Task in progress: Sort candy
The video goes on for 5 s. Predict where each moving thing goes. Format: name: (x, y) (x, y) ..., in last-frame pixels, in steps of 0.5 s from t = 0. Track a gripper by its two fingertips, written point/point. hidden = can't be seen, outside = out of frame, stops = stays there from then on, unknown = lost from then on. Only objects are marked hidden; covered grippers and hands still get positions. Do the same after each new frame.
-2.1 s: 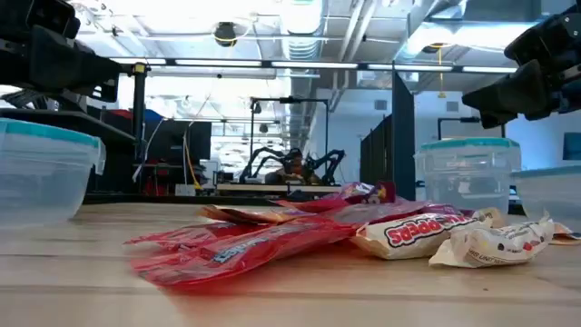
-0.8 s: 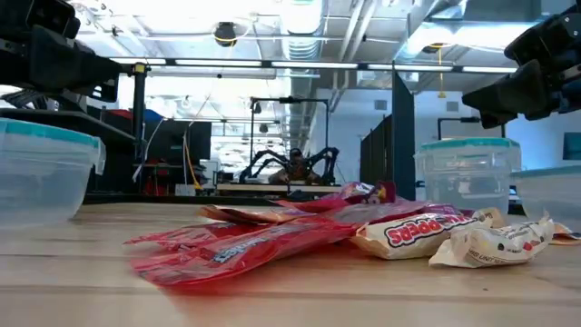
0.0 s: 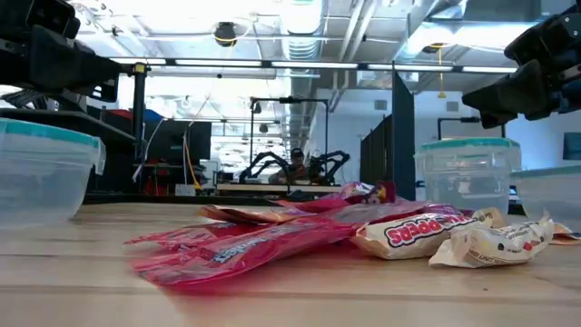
left gripper: (130, 69)/(125, 67) (130, 69)/(125, 67) (130, 69)/(125, 67) (130, 69)/(125, 67) (142, 63)/(137, 61) (220, 44)/(217, 42) (350, 57)/(348, 55) (387, 60)/(385, 58) (420, 85)/(418, 83) (416, 121)/(414, 118) (390, 142)/(388, 140)
right gripper: (462, 99)/(464, 102) (462, 99)/(464, 102) (462, 99)/(464, 102) (462, 99)/(464, 102) (462, 99)/(464, 102) (462, 99)/(464, 102) (462, 99)/(464, 102) (462, 98)/(464, 101) (466, 103)/(468, 106) (486, 134)/(489, 136) (500, 144)/(503, 147)

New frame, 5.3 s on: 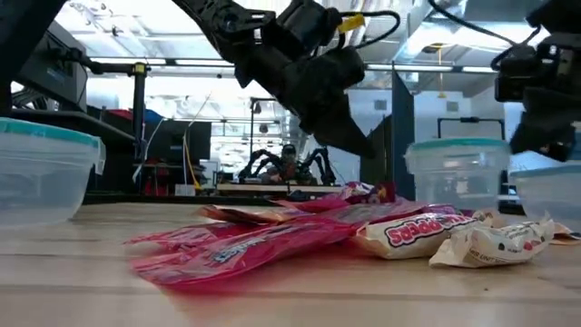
small round clear container with teal lid: (458, 175) (409, 174) (378, 174) (378, 174) (378, 174) (378, 174) (365, 172) (375, 177) (377, 177) (372, 171) (363, 169)
left gripper: (375, 155)/(372, 153) (344, 137)/(341, 135) (390, 90)/(389, 87) (396, 98)/(394, 96) (401, 107)/(399, 104) (406, 115)/(404, 113) (378, 150)/(377, 147) (370, 136)/(369, 134) (359, 124)/(357, 121) (368, 142)/(367, 138) (375, 135)/(375, 131)
right gripper: (507, 150)/(511, 153) (457, 155)/(460, 158) (431, 155)/(435, 159) (430, 148)/(433, 154) (429, 140)/(431, 148) (428, 133)/(428, 143) (413, 137)/(416, 156) (402, 136)/(407, 160) (396, 122)/(405, 134) (399, 150)/(399, 171) (392, 163)/(394, 184)

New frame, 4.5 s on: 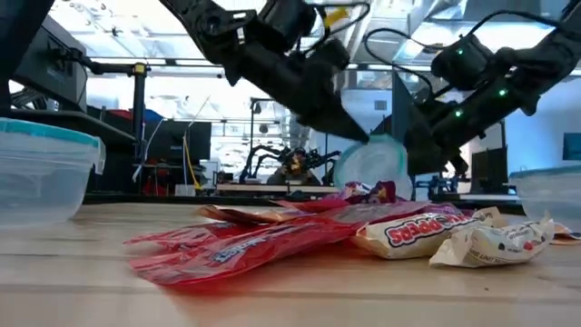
small round clear container with teal lid: (372, 171) (363, 169) (360, 173) (359, 176) (359, 176) (360, 176) (351, 175) (346, 174) (332, 171) (324, 169) (317, 172)
left gripper: (368, 142)/(367, 138) (375, 135)/(375, 131) (373, 135)/(372, 132) (369, 132)/(367, 129) (365, 138)/(364, 136) (367, 150)/(365, 148) (364, 148)/(362, 146) (340, 141)/(338, 139) (320, 148)/(319, 146) (326, 145)/(326, 142) (331, 141)/(331, 137)
right gripper: (399, 150)/(399, 171) (392, 163)/(394, 184) (387, 173)/(391, 190) (390, 178)/(393, 190) (403, 183)/(407, 189) (392, 177)/(395, 182) (395, 155)/(397, 167) (376, 141)/(379, 148) (366, 141)/(372, 153) (362, 159)/(369, 174) (346, 177)/(352, 187)

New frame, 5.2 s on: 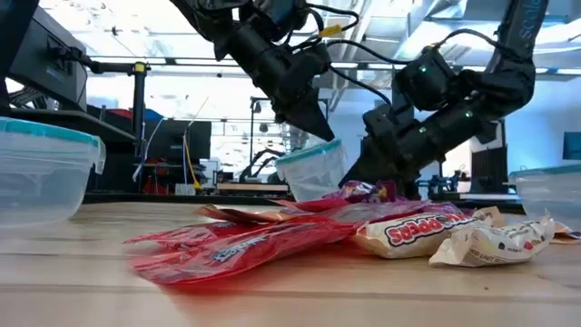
small round clear container with teal lid: (314, 174) (329, 177) stops
left gripper: (332, 140)/(332, 136) (324, 136)/(324, 133) (301, 126)/(300, 124) (338, 127)/(336, 124) (340, 141)/(339, 137) (350, 142)/(347, 140) (350, 155)/(347, 153) (350, 154)/(347, 152) (350, 151)/(349, 148) (352, 151)/(350, 149) (348, 146)/(347, 144)
right gripper: (339, 184)/(344, 191) (353, 171)/(358, 178) (366, 133)/(373, 144) (364, 141)/(369, 151) (375, 151)/(378, 159) (366, 153)/(369, 160) (355, 166)/(358, 174) (354, 165)/(356, 175) (360, 153)/(360, 169) stops

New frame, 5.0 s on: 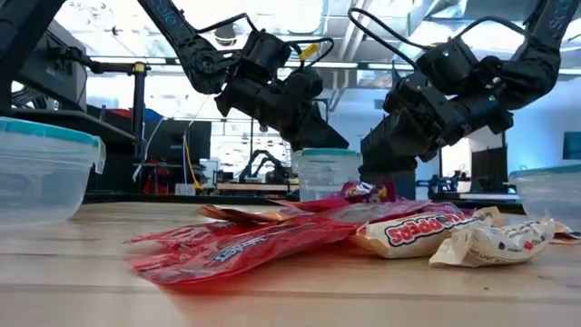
left gripper: (348, 146)/(347, 144) (346, 152)/(343, 150) (346, 150)/(343, 148) (326, 134)/(324, 132) (307, 117)/(304, 115) (291, 115)/(288, 113) (289, 169)/(286, 167) (306, 172)/(305, 169) (320, 159)/(319, 155) (332, 134)/(331, 131) (345, 149)/(343, 147)
right gripper: (361, 151)/(359, 170) (355, 156)/(355, 168) (345, 134)/(339, 159) (343, 124)/(339, 144) (341, 114)/(339, 128) (335, 111)/(335, 120) (312, 134)/(314, 137) (322, 146)/(324, 149) (344, 148)/(347, 152) (377, 148)/(380, 152) (373, 165)/(376, 170)

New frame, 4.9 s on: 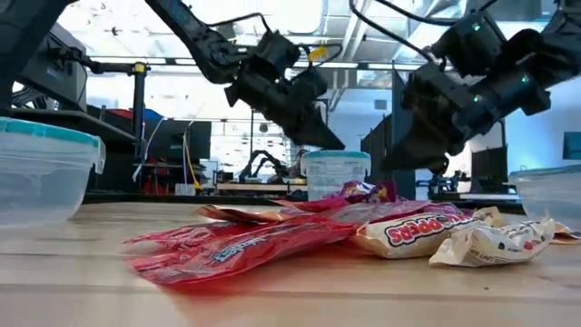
small round clear container with teal lid: (336, 178) (337, 177) (338, 177) (338, 176) (338, 176) (335, 176) (342, 173) (347, 177) (351, 177) (356, 177) (356, 177)
left gripper: (344, 148)/(342, 146) (347, 152)/(344, 150) (348, 153)/(345, 151) (349, 150)/(346, 148) (352, 147)/(350, 145) (353, 147)/(351, 146) (360, 145)/(357, 143) (363, 152)/(361, 150) (359, 139)/(356, 138) (337, 129)/(335, 127) (314, 148)/(312, 146)
right gripper: (380, 163)/(383, 169) (343, 172)/(347, 176) (339, 159)/(346, 174) (365, 153)/(371, 165) (364, 161)/(368, 175) (348, 164)/(354, 176) (347, 145)/(347, 162) (350, 106)/(342, 126) (362, 99)/(354, 116) (369, 105)/(367, 118) (371, 125)/(374, 133)

